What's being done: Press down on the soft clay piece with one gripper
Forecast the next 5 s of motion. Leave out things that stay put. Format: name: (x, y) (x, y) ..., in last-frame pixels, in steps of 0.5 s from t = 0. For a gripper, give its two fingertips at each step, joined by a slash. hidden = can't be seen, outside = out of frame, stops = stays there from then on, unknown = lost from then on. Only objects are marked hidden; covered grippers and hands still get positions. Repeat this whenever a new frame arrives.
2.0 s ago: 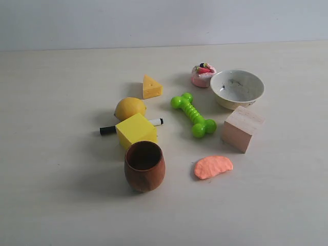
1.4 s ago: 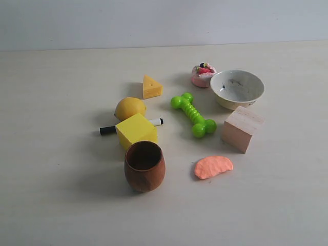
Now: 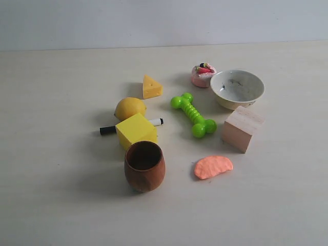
robot's right gripper: outside outside (285, 121)/(286, 121) (251, 152)/(251, 152) (243, 163)/(244, 163) (215, 153)/(216, 153) (205, 150)/(205, 150) (204, 149)/(205, 149) (202, 146)/(202, 147) (212, 169)/(212, 169) (213, 171)/(214, 171)

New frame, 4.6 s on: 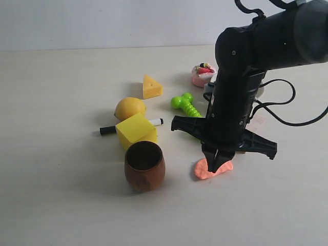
robot's right gripper: (212, 170)/(212, 170) (213, 170)/(213, 170) (210, 158)/(211, 158) (211, 162)/(212, 162) (211, 162)/(212, 162) (210, 168)/(210, 168) (208, 171)/(209, 171) (208, 171)/(208, 171) (208, 171)/(208, 171) (202, 168)/(211, 172) (198, 164)/(210, 170)

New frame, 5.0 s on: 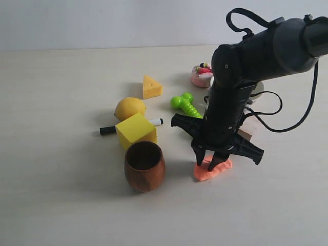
salmon-pink clay piece: (212, 168) (207, 164) (204, 163) (205, 164) stops
robot's right gripper: (198, 164)/(210, 170) (194, 158)/(205, 165) (199, 162)/(200, 162) (199, 163)/(200, 163) (192, 159)/(207, 167) (199, 164)/(200, 164) (199, 122)/(199, 122) (206, 71)/(207, 71) (251, 25)/(251, 25) outside outside

